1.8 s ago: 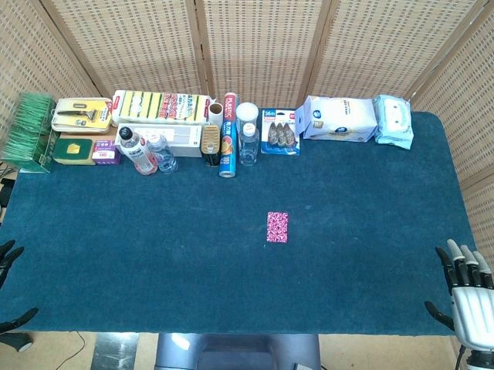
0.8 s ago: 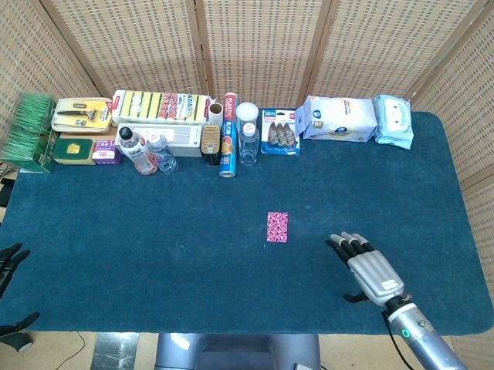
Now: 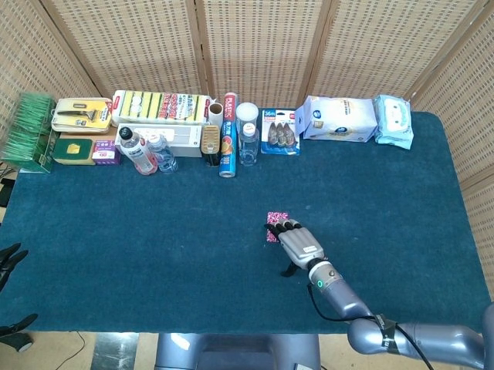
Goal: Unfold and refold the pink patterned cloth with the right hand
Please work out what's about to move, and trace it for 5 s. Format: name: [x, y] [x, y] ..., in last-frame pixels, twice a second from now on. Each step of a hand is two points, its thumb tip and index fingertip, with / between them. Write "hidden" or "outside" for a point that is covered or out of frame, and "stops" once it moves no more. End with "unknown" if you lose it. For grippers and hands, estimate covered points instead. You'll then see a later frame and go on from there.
pink patterned card: [277, 227] [277, 227] [276, 230] [274, 243] [272, 257] stops
pink patterned card: hidden hidden hidden [277, 230] [276, 231] [276, 231] [276, 231] [276, 230] [271, 228] [261, 227] [251, 228]
right robot hand: [282, 274]/[265, 225] [285, 278]/[268, 230] [287, 285]/[270, 237] [289, 299]/[267, 251] [289, 313]/[264, 265] [286, 304]/[262, 256] [291, 286]/[271, 237] [290, 276]/[274, 228] [284, 273]/[268, 226] [273, 273]/[258, 225] [263, 275]/[247, 227]

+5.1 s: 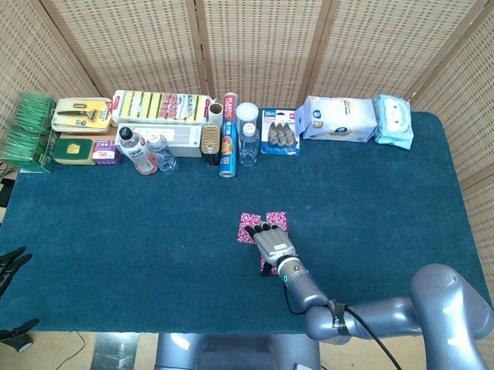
right robot hand: [261, 275]/[245, 227] [260, 276]/[242, 227] [261, 257]/[252, 208] [257, 254]/[257, 205] [258, 252]/[259, 203] [256, 253]/[258, 206] [252, 254]/[256, 208] [249, 254]/[253, 210] [245, 252]/[249, 210] [242, 252]/[248, 211] [241, 249]/[248, 211]

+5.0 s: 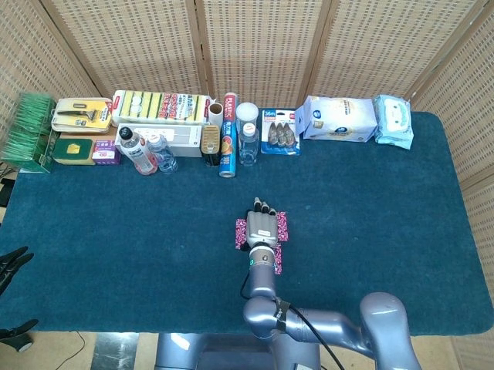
pink patterned card: [246, 234] [246, 234] [246, 234] [246, 234] [246, 234] [246, 234] [246, 233] [244, 235] [250, 235] [266, 239] [274, 244]
right robot hand: [241, 249]/[248, 211] [240, 252]/[245, 215] [241, 252]/[245, 209] [243, 253]/[249, 207] [243, 253]/[248, 211] [243, 252]/[248, 213] [243, 251]/[248, 213] [241, 252]/[247, 214] [249, 253]/[253, 216] [265, 252]/[268, 222] [272, 255]/[276, 228]

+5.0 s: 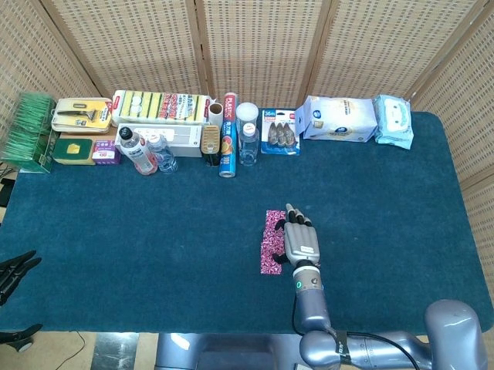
pink patterned card: [274, 244] [272, 254] [269, 257] [269, 257] [274, 257] stops
right robot hand: [272, 255]/[276, 228] [272, 266]/[274, 238] [269, 269]/[270, 241] [269, 271]/[269, 242] [274, 272]/[275, 241] [276, 275]/[276, 241] [276, 276]/[276, 240] [274, 276]/[275, 240] [273, 273]/[274, 237] [277, 260]/[280, 225] [275, 252]/[279, 217]

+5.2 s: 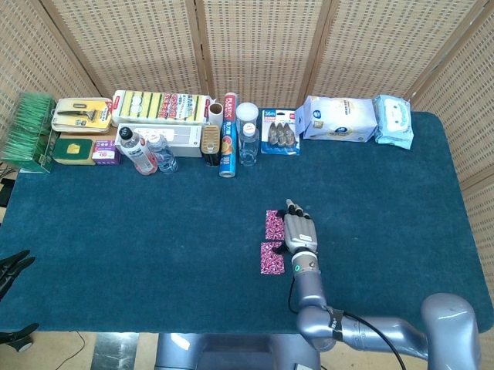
right robot hand: [272, 250]/[277, 214] [268, 245]/[272, 210] [266, 241]/[270, 207] [268, 241]/[271, 207] [271, 243]/[274, 207] stops

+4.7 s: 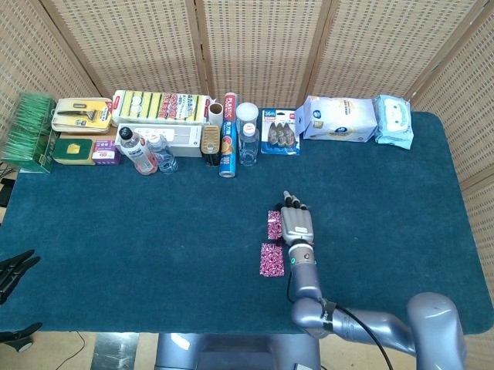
pink patterned card: [278, 225] [275, 230] [273, 237] [271, 247] [271, 254] [272, 258] stops
right robot hand: [275, 242]/[276, 208] [272, 247]/[273, 213] [270, 255]/[270, 220] [269, 265]/[268, 230] [269, 272]/[268, 237] [270, 276]/[270, 241] [272, 278]/[270, 242] [271, 278]/[270, 241] [270, 277]/[269, 239] [273, 271]/[269, 230] [282, 260]/[275, 217]

